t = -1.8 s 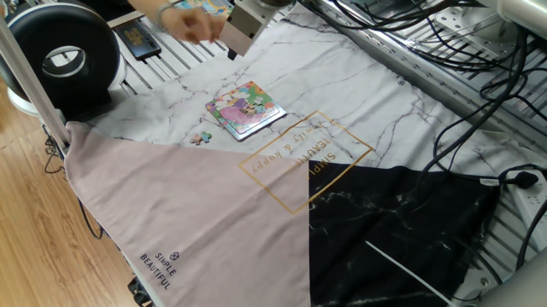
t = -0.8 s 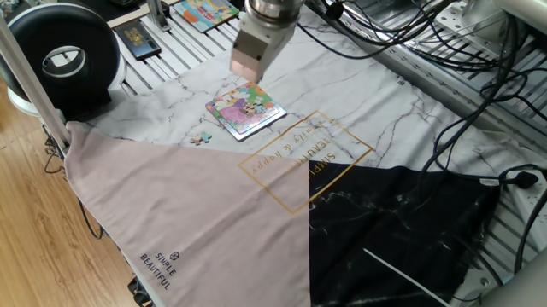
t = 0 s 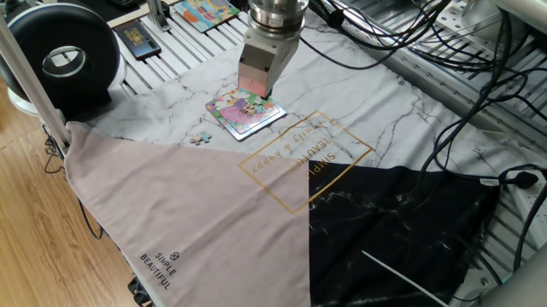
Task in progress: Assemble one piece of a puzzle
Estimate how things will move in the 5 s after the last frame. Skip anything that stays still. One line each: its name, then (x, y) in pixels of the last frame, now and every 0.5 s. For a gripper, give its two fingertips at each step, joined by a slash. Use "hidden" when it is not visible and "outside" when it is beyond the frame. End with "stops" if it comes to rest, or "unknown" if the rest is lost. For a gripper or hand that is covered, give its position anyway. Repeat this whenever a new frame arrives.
gripper: (262, 99)/(270, 88) (275, 107)/(283, 97) (279, 114)/(286, 104) (260, 110)/(267, 101) (219, 99)/(229, 91) (223, 93)/(233, 84) (232, 91)/(241, 82) (230, 93)/(237, 83) (217, 118)/(222, 108) (212, 131)/(218, 121) (206, 126)/(213, 115)

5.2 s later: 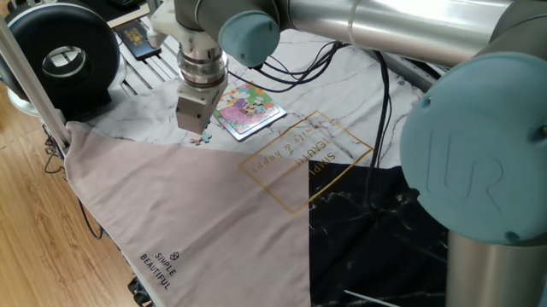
gripper: (203, 129)/(209, 118) (215, 122)/(220, 110) (217, 127)/(222, 116) (209, 137)/(215, 122) (200, 139)/(204, 128) (196, 141)/(197, 126) (200, 140)/(200, 126) (203, 142)/(200, 129) (205, 141)/(202, 128) (206, 144)/(203, 130) (206, 142)/(204, 132)

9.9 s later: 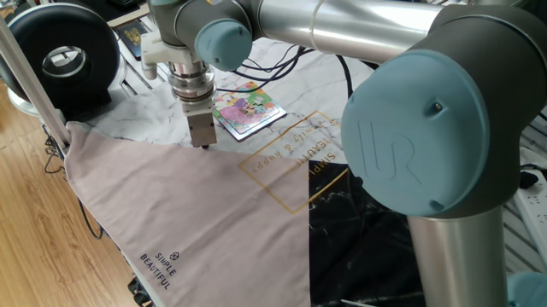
small jigsaw puzzle piece: (202, 141) (204, 139) (209, 129) (218, 118) (228, 107) (234, 104) (238, 105) (242, 106) (245, 107) stops
gripper: (206, 145)/(204, 134) (207, 142)/(205, 131) (213, 132)/(211, 122) (227, 118)/(223, 108) (239, 107)/(233, 99) (238, 102)/(228, 95) (244, 106)/(232, 100) (249, 106)/(236, 101) (251, 105)/(239, 101) stops

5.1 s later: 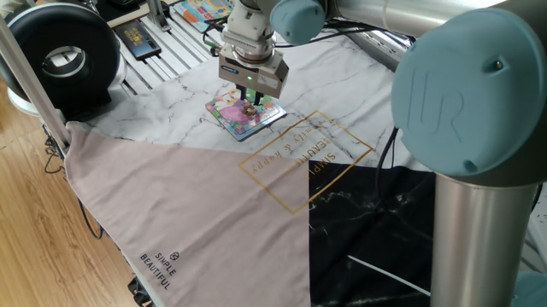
gripper: (254, 103)/(242, 98) (255, 103)/(242, 98) (257, 103)/(245, 97) (259, 104)/(247, 98) (262, 104)/(251, 97) (261, 105)/(252, 98) stops

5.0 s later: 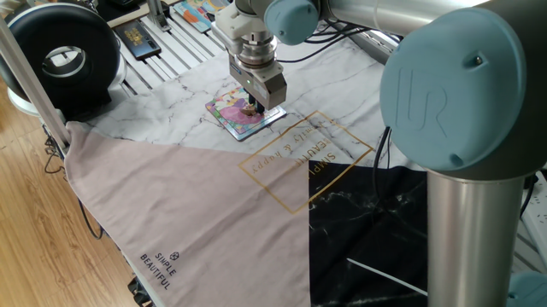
gripper: (260, 110)/(252, 102) (260, 109)/(252, 101) (261, 110)/(253, 102) (261, 110)/(253, 102) (262, 110)/(251, 100) (265, 113)/(254, 103) (271, 116)/(260, 107) (274, 118)/(263, 108) (279, 119)/(268, 110) stops

